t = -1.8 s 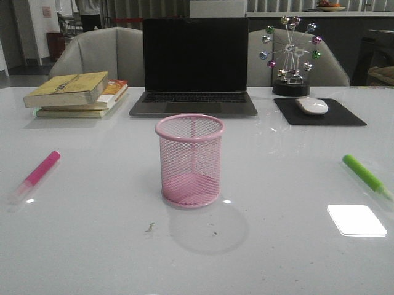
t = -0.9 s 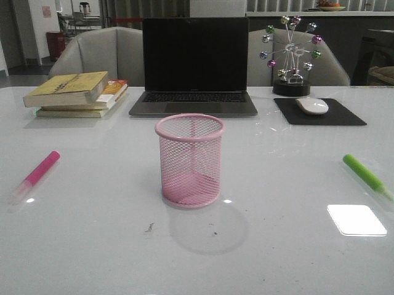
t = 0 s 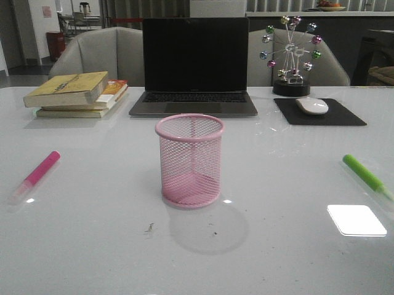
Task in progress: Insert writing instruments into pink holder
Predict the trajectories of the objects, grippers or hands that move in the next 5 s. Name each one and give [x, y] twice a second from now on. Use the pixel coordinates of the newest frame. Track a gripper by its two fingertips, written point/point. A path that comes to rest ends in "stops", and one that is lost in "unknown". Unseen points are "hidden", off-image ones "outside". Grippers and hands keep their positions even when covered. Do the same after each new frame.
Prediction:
green highlighter pen: [369, 178] [369, 178] [370, 178] [371, 178] [322, 119] [273, 60] [216, 78] [190, 147] stops
robot's left gripper: outside outside outside outside outside outside outside outside outside outside outside/[6, 119]
robot's right gripper: outside outside [374, 148]/outside [351, 174]/[377, 172] [349, 171]/[367, 170] [275, 36]/[294, 36] [176, 13]/[197, 14] [165, 85]/[196, 81] outside outside outside

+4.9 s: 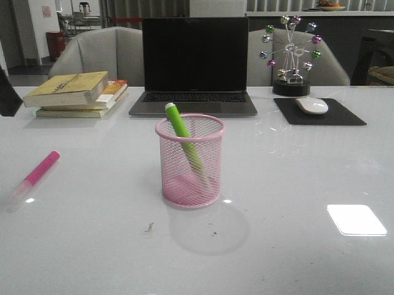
pink highlighter pen: [35, 176] [35, 176] [35, 176] [30, 177] [48, 129] [102, 60] [154, 42] [184, 86] [195, 121] [197, 139] [199, 151]
robot's left gripper: outside outside/[37, 159] [34, 157]/[62, 158] [39, 165]/[57, 167] [52, 135]/[64, 136] outside outside [209, 46]/[223, 45] [199, 74]/[229, 76] [95, 1]/[126, 7] outside

